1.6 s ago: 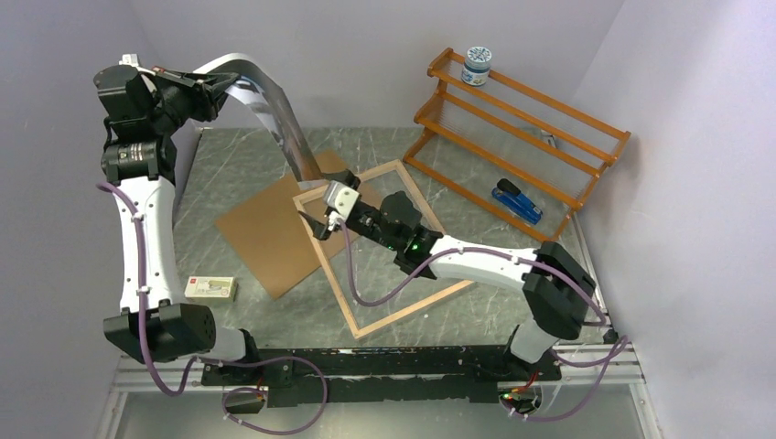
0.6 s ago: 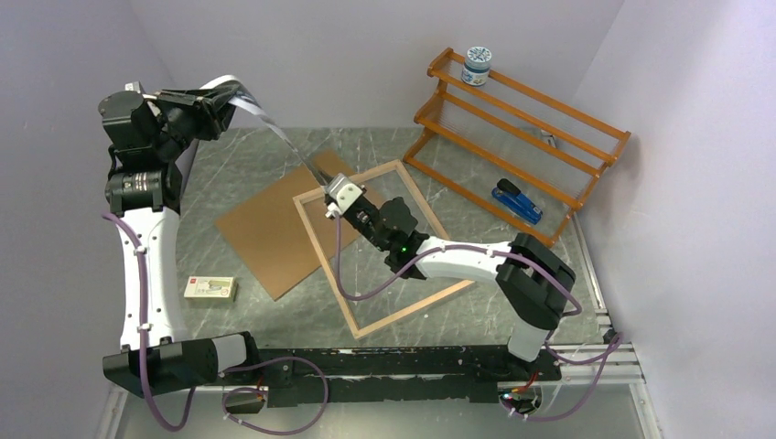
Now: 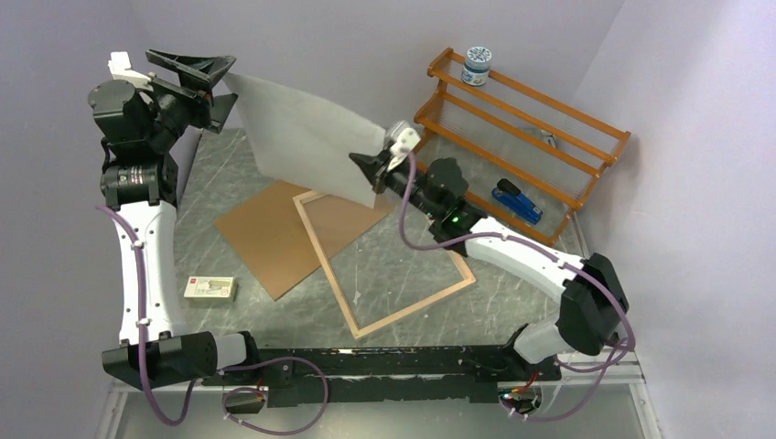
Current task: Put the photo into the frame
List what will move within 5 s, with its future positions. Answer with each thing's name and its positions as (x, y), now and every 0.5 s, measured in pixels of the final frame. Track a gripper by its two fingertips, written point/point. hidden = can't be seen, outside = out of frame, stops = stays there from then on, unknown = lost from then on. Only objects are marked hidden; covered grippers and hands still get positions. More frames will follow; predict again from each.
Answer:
white-backed photo sheet: (308, 138) (337, 162) (360, 185) (349, 202) (386, 233) (388, 238) (388, 242) (385, 243) stops
robot's left gripper: (234, 93)/(231, 57) (233, 112)/(245, 83) (231, 148)/(247, 121) (230, 179)/(249, 153) (239, 192)/(257, 167) (265, 207)/(280, 184) (286, 222)/(301, 202) (295, 221)/(310, 203) (283, 212)/(303, 194) (254, 189)/(278, 175) (225, 215)/(246, 197)
robot's right gripper: (349, 154)/(349, 154) (370, 142)/(370, 142) (360, 163)/(360, 163) (371, 176)/(371, 176) (410, 202)/(410, 202) (409, 204)/(409, 204) (406, 211)/(407, 211) (396, 214)/(403, 212) (402, 202)/(427, 195) (420, 181)/(449, 180) (402, 190)/(424, 195)

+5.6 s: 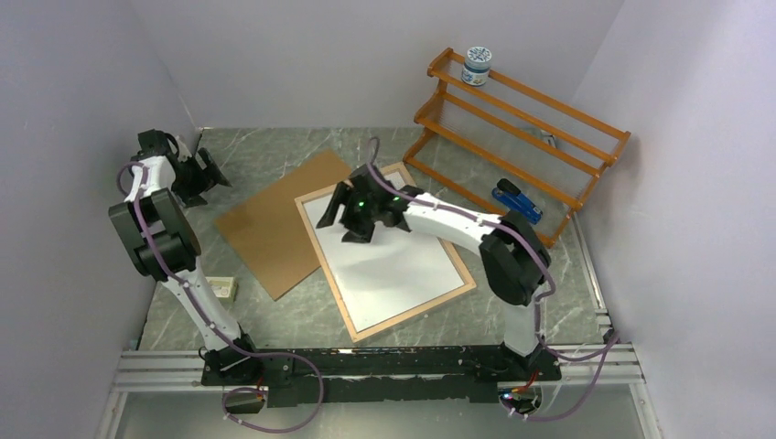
white-backed photo sheet: (382, 245) (382, 245) (382, 245) (377, 241) (370, 234) (368, 222) (368, 207) stops
wooden picture frame: (382, 245) (382, 245) (382, 245) (377, 241) (370, 234) (368, 222) (368, 207) stops
brown backing board: (302, 221) (302, 221) (302, 222) (294, 223) (281, 225) (274, 224) stops
robot's left gripper: (207, 201)/(230, 185) (223, 203)/(243, 187) (231, 208)/(249, 193) (222, 219)/(242, 202) (205, 238)/(228, 220) (200, 243)/(223, 225) (198, 244)/(223, 225) (216, 241)/(237, 222) (224, 238)/(242, 219) (198, 240)/(224, 222) (213, 236)/(231, 220)
robot's right gripper: (320, 224)/(344, 237) (297, 243)/(319, 259) (287, 266)/(311, 280) (288, 263)/(312, 275) (286, 267)/(311, 274) (289, 257)/(314, 260) (292, 236)/(320, 236) (305, 246)/(331, 254) (300, 246)/(323, 257) stops

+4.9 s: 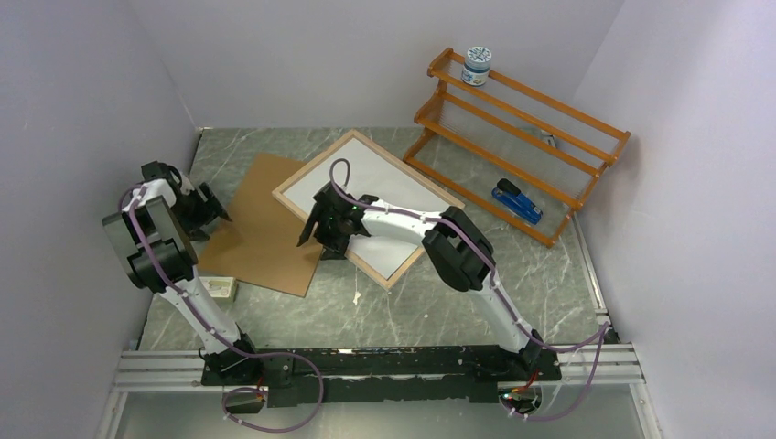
white-backed photo sheet: (369, 204) (370, 203) (359, 197) (358, 197) (358, 198) (358, 198) (358, 198) (363, 201) (371, 207) (394, 226) (417, 243)
wooden picture frame: (369, 204) (370, 203) (359, 197) (358, 197) (358, 198) (358, 198) (358, 198) (363, 201) (371, 207) (394, 226) (417, 243)
brown backing board: (270, 222) (270, 221) (261, 218) (259, 219) (259, 219) (259, 219) (259, 219) (260, 221) (262, 223) (274, 230) (289, 234)
robot's left gripper: (211, 236)/(231, 220) (212, 228)/(230, 214) (197, 218)/(217, 205) (197, 243)/(220, 227) (212, 233)/(230, 216) (222, 240)/(237, 222) (224, 244)/(239, 226) (225, 244)/(240, 226) (225, 244)/(240, 226) (223, 240)/(238, 223) (222, 233)/(237, 216)
robot's right gripper: (300, 246)/(322, 258) (297, 247)/(318, 258) (287, 246)/(305, 256) (298, 250)/(319, 254) (320, 228)/(341, 220) (333, 242)/(343, 235) (332, 250)/(341, 242) (340, 248)/(344, 244) (350, 255)/(353, 252) (389, 290)/(393, 286) (408, 304)/(415, 300)

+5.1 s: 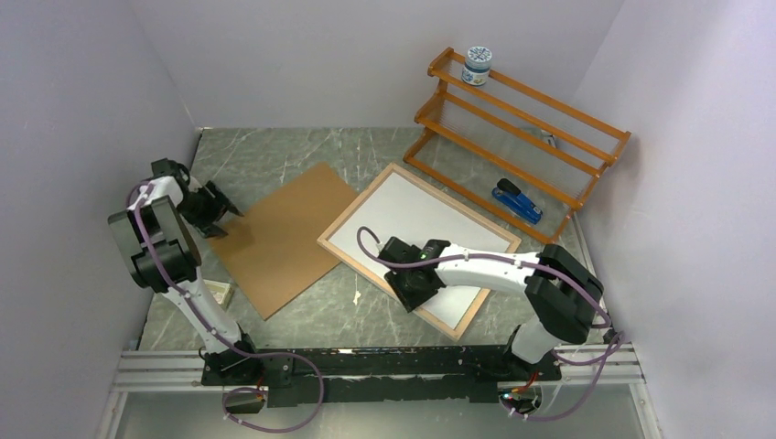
brown backing board: (292, 235) (292, 235) (292, 235) (294, 229) (296, 222) (299, 212) (302, 200) (306, 189) stops
robot's left gripper: (228, 232)/(243, 215) (291, 251)/(306, 239) (327, 288)/(340, 281) (327, 283)/(337, 275) (319, 273)/(327, 265) (307, 256)/(314, 248) (289, 236)/(295, 227) (240, 230)/(260, 211) (215, 204)/(238, 186) (225, 195)/(245, 179) (237, 188)/(253, 173)
robot's right gripper: (409, 307)/(420, 300) (384, 281)/(402, 273) (340, 229)/(355, 228) (315, 218)/(329, 217) (316, 219)/(330, 217) (323, 218)/(336, 218) (323, 219)/(336, 218) (336, 195)/(351, 196) (358, 175)/(376, 180) (367, 169)/(384, 174) (363, 165)/(379, 169)

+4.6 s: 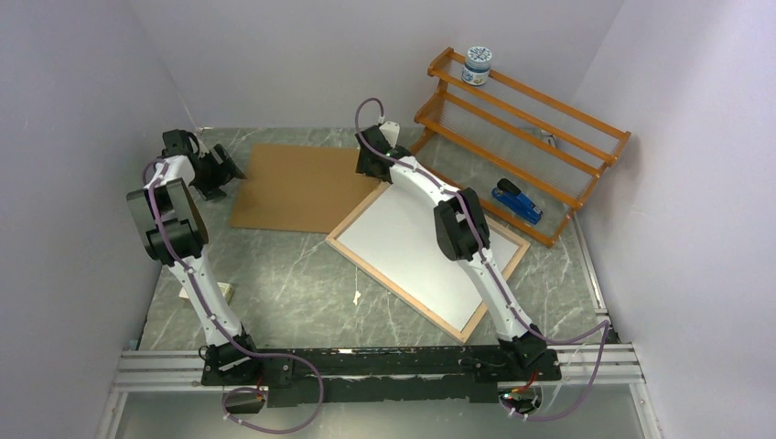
brown backing board: (306, 189) (304, 188) (302, 187) (292, 185) (282, 183) (273, 185) (262, 187) (263, 197) (264, 216) stops
robot's left gripper: (227, 194)/(246, 178) (238, 188)/(253, 173) (236, 186)/(245, 173) (217, 181)/(231, 169) (210, 194)/(226, 182) (202, 212)/(219, 198) (196, 219)/(213, 204) (196, 219)/(213, 203) (214, 200)/(229, 186) (224, 208)/(241, 192) (193, 237)/(215, 214)
robot's right gripper: (367, 169)/(385, 173) (361, 163)/(377, 168) (358, 155)/(370, 162) (348, 150)/(357, 157) (338, 140)/(347, 145) (322, 136)/(332, 137) (312, 135)/(323, 132) (310, 133)/(322, 129) (289, 130)/(301, 124) (318, 158)/(333, 158) (321, 185)/(342, 186)

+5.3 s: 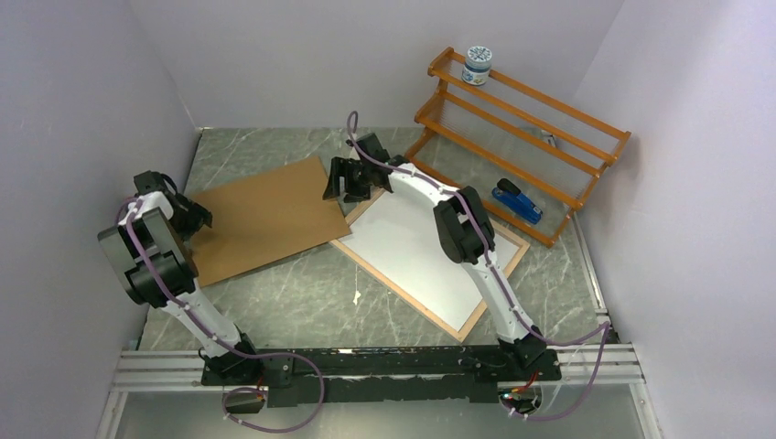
brown backing board: (264, 221) (265, 218) (268, 209) (280, 190) (316, 144) (340, 149) (349, 150) (343, 141) (318, 120) (274, 131) (287, 148)
robot's left gripper: (188, 253)/(208, 227) (194, 250)/(210, 224) (199, 247)/(215, 221) (206, 235)/(222, 209) (252, 169)/(279, 164) (312, 170)/(329, 190) (336, 173)/(343, 185) (334, 170)/(334, 170) (294, 152)/(294, 152) (262, 127)/(262, 127) (270, 125)/(270, 125)
robot's right gripper: (324, 199)/(344, 201) (320, 200)/(333, 206) (315, 195)/(319, 199) (321, 185)/(321, 185) (356, 145)/(357, 145) (374, 147)/(375, 147) (381, 146)/(382, 147) (371, 124)/(380, 145) (391, 90)/(398, 112) (435, 171)/(461, 187) (432, 198)/(457, 211)

